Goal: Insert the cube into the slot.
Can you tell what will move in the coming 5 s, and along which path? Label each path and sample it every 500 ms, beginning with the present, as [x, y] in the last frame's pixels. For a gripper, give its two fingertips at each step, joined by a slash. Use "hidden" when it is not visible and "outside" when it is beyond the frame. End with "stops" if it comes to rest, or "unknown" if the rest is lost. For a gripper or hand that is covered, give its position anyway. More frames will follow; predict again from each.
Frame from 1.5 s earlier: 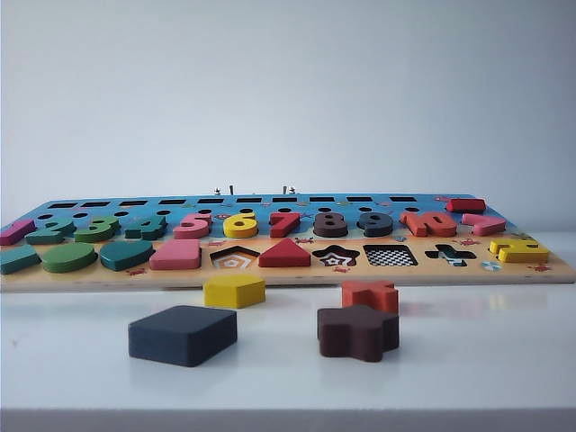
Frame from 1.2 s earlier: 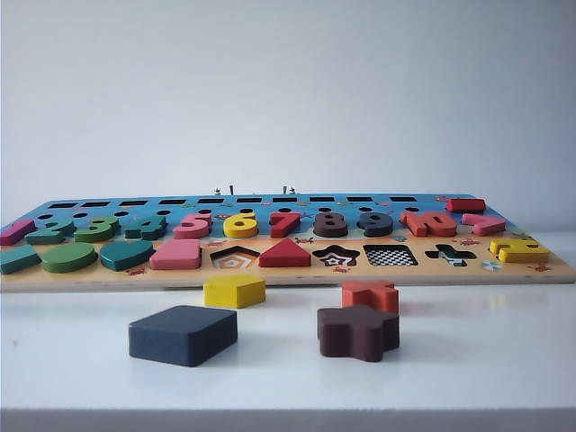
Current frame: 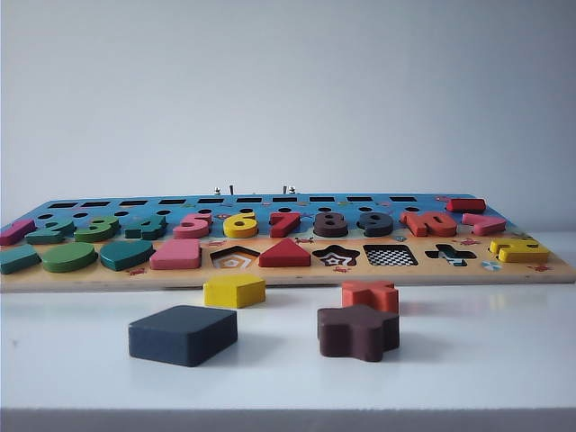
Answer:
robot's left gripper: outside outside [1, 20]/[1, 20] [9, 18]/[9, 18] stops
robot's right gripper: outside outside [493, 91]/[493, 92] [366, 56]/[384, 72] [293, 53]/[366, 136] [242, 159]/[329, 184] [150, 204]/[258, 211] [98, 289]/[213, 270] [93, 311]/[214, 285] [105, 356]/[205, 321] [124, 364]/[205, 331]

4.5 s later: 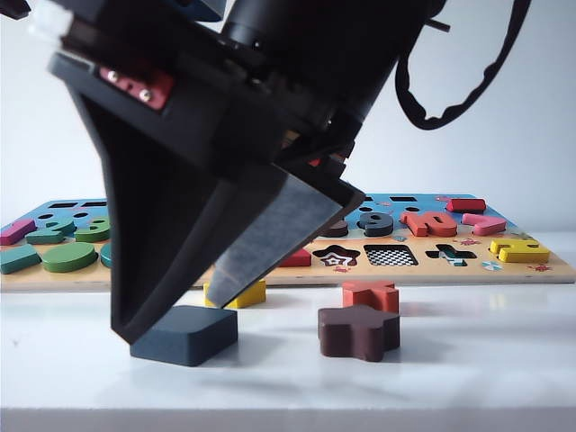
dark blue square block: [183, 335] [183, 335] [182, 335] [181, 335] [173, 303] [232, 197] [332, 136] [373, 139] [376, 155] [383, 175] [389, 195]
robot's right gripper: [107, 355]/[204, 322] [125, 363]/[206, 330] [143, 356]/[197, 334] [144, 355]/[196, 334] [147, 337]/[196, 319] [183, 211]/[222, 205] [339, 139]/[374, 139] [354, 140]/[394, 149] [364, 167]/[393, 161] [383, 188]/[386, 171] [394, 214]/[387, 198]

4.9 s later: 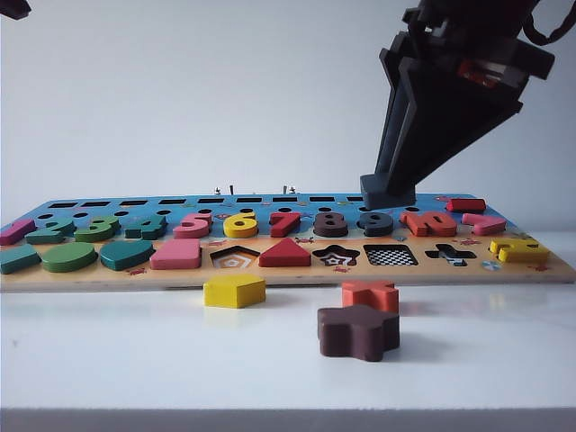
dark blue square block: [388, 191] [394, 221] [391, 239] [389, 243] [389, 243] [391, 244] [392, 242] [391, 250] stops
robot's right gripper: [388, 204]/[382, 188] [397, 238]/[390, 220] [391, 255]/[385, 237] [390, 258]/[383, 239] [390, 258]/[383, 239] [392, 260]/[385, 241] [391, 258]/[385, 239] [394, 260]/[386, 237] [387, 235]/[385, 215] [354, 91]/[385, 96] [459, 124]/[494, 134]

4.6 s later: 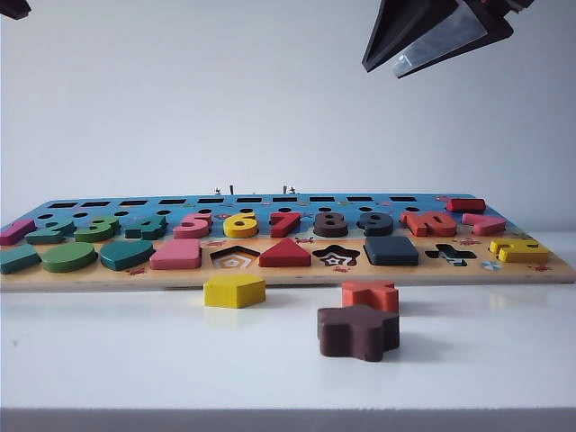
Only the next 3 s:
robot's left gripper: [10, 17]/[10, 17] [12, 4]/[12, 4] [4, 1]/[4, 1] outside outside outside outside
robot's right gripper: [368, 75]/[399, 82] [478, 123]/[515, 135] [574, 96]/[574, 96] outside outside outside outside

